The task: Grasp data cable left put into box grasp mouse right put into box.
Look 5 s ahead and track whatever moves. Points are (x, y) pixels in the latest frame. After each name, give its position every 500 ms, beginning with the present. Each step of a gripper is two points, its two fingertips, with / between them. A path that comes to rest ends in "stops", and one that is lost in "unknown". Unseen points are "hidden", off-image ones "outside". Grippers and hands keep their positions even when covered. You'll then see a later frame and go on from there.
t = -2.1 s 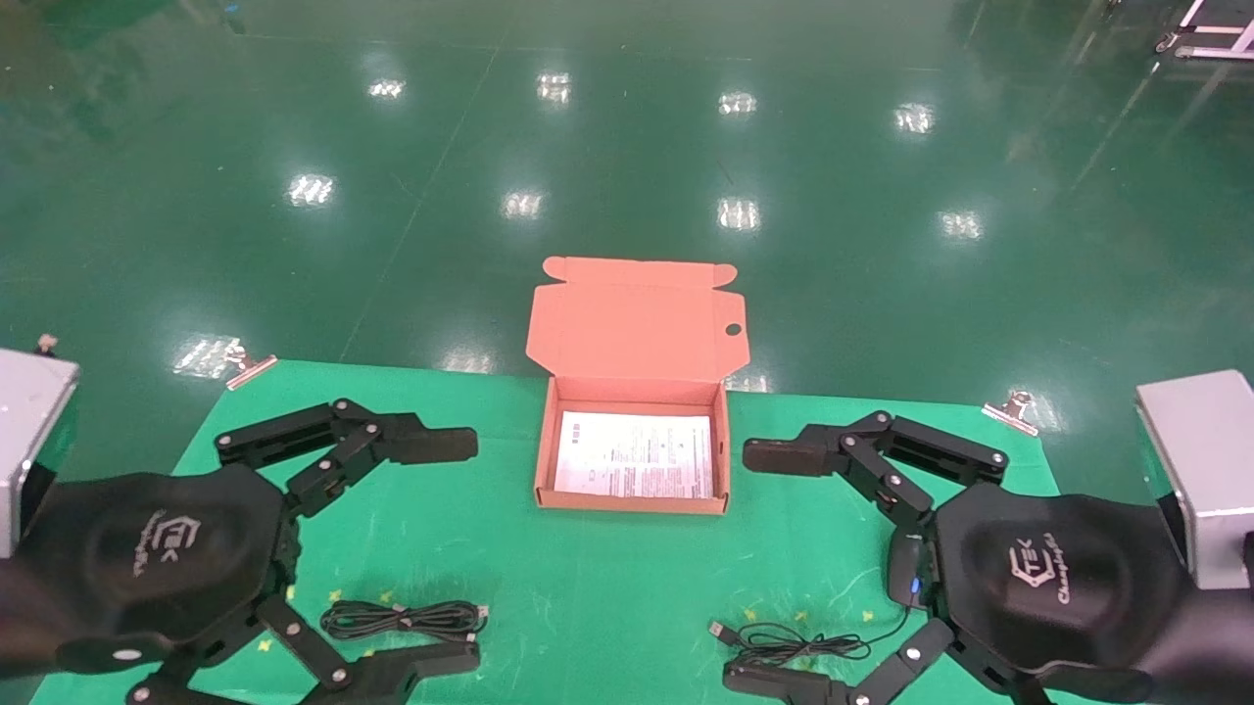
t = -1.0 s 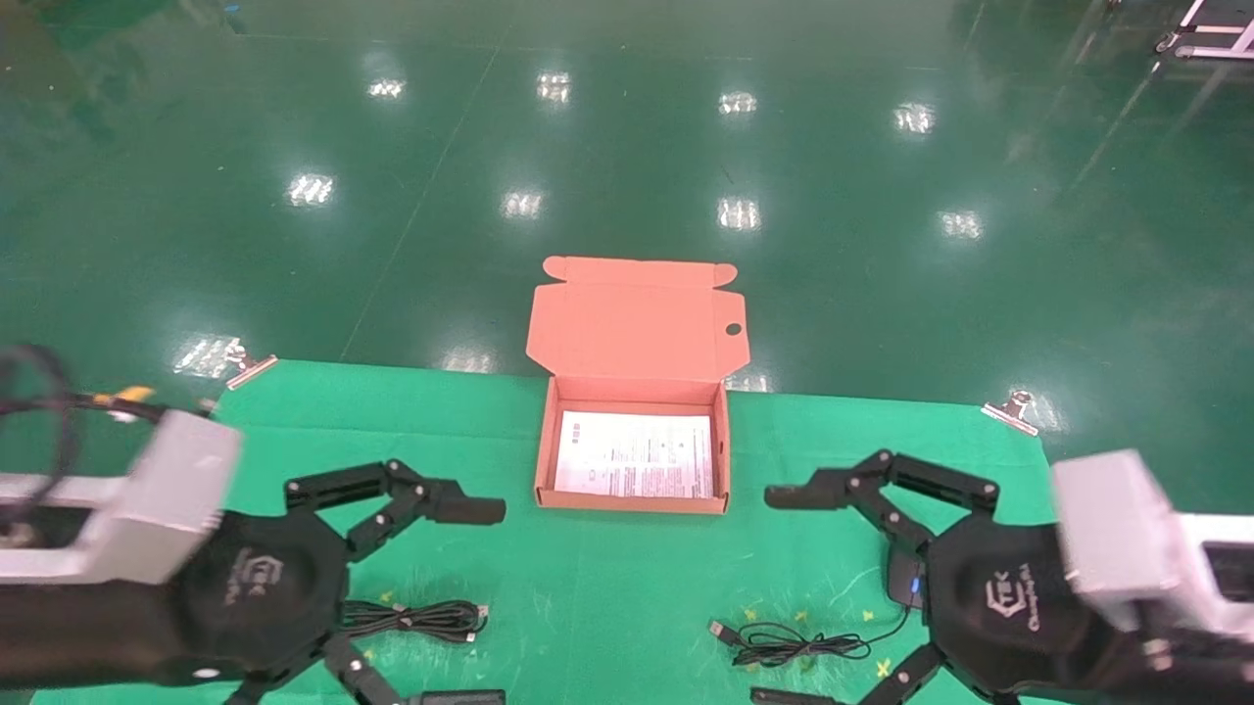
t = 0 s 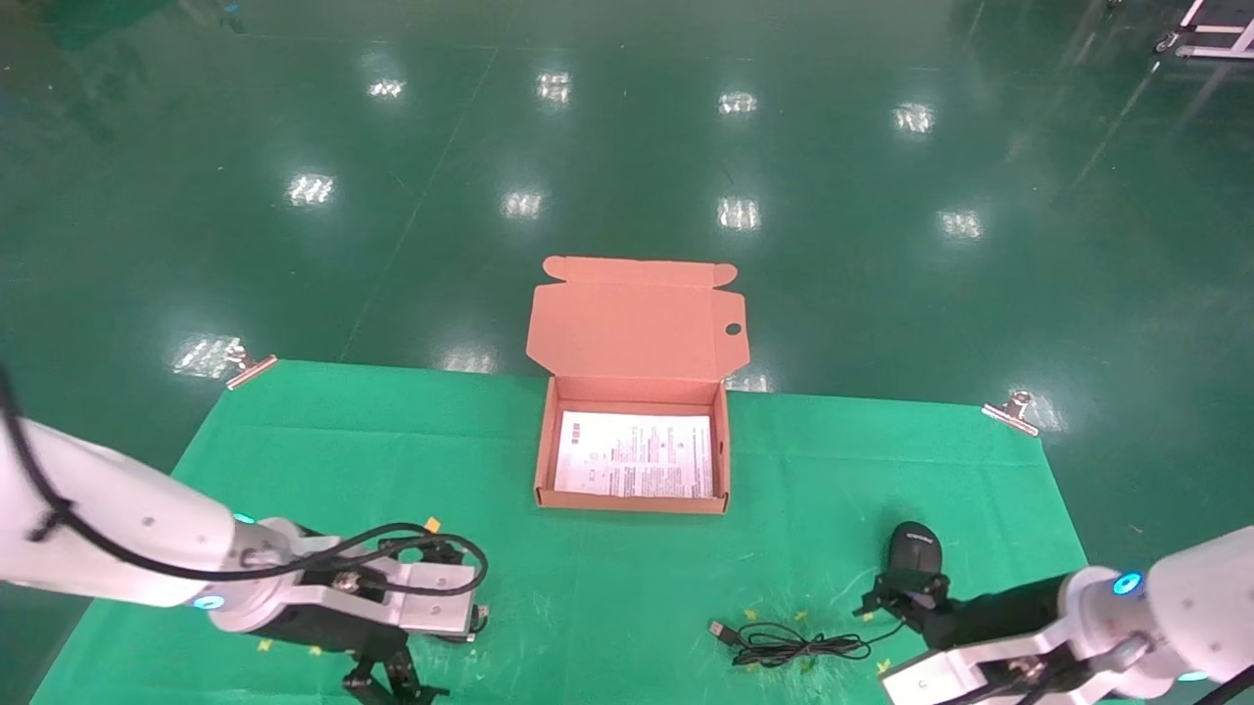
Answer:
coiled black data cable: (404, 621) (404, 621) (404, 621) (404, 621) (404, 622) (404, 624) (400, 570) (419, 416) (460, 272) (449, 237) (377, 277)
black wired mouse: (913, 564) (913, 564) (913, 564) (913, 564) (913, 564) (913, 564) (916, 543) (843, 412) (691, 264) (647, 265) (629, 325)
robot's left gripper: (439, 699)/(458, 607) (410, 676)/(423, 595) (413, 671)/(418, 594) (409, 669)/(413, 595) (414, 662)/(417, 603) (419, 648)/(420, 619) (418, 605)/(419, 595) (431, 416)/(431, 408) (466, 274)/(466, 265) (457, 247)/(456, 239) (381, 296)/(380, 288)
robot's right gripper: outside/(867, 630) outside/(849, 631) (853, 688)/(827, 609) (831, 673)/(811, 596) (829, 665)/(812, 604) (822, 650)/(814, 620) (829, 599)/(828, 591) (821, 349)/(821, 343) (676, 146)/(677, 139) (617, 149)/(618, 143) (591, 236)/(592, 231)

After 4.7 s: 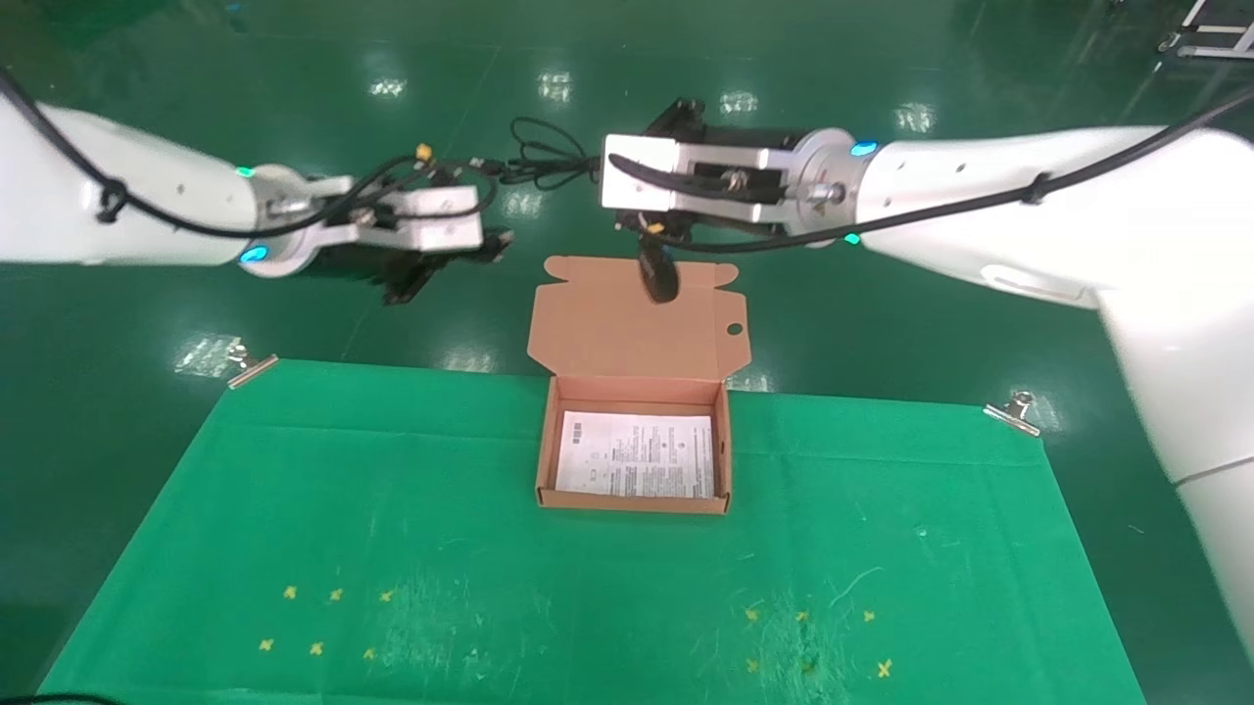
coiled black data cable: (431, 255) (341, 292) (325, 296) (309, 301) (388, 325) (529, 382) (607, 418) (639, 431) (656, 441) stops
black wired mouse: (656, 264) (611, 366) (605, 415) (599, 464) (604, 475) stops
robot's left gripper: (432, 268)/(432, 259) (346, 307)/(345, 299) (307, 318)/(306, 310) (308, 319)/(307, 311) (392, 342)/(391, 334) (553, 387)/(553, 380) (618, 423)/(619, 416) (621, 429)/(622, 417) (594, 352)/(594, 318) (568, 330)/(555, 267) (573, 427)/(548, 353)
robot's right gripper: (607, 177)/(607, 171) (578, 278)/(578, 273) (577, 360)/(577, 355) (633, 415)/(635, 410) (665, 416)/(668, 406) (753, 389)/(764, 354) (804, 399)/(824, 337) (812, 410)/(833, 338) (820, 364)/(841, 288) (813, 369)/(830, 289) (760, 450)/(784, 368)

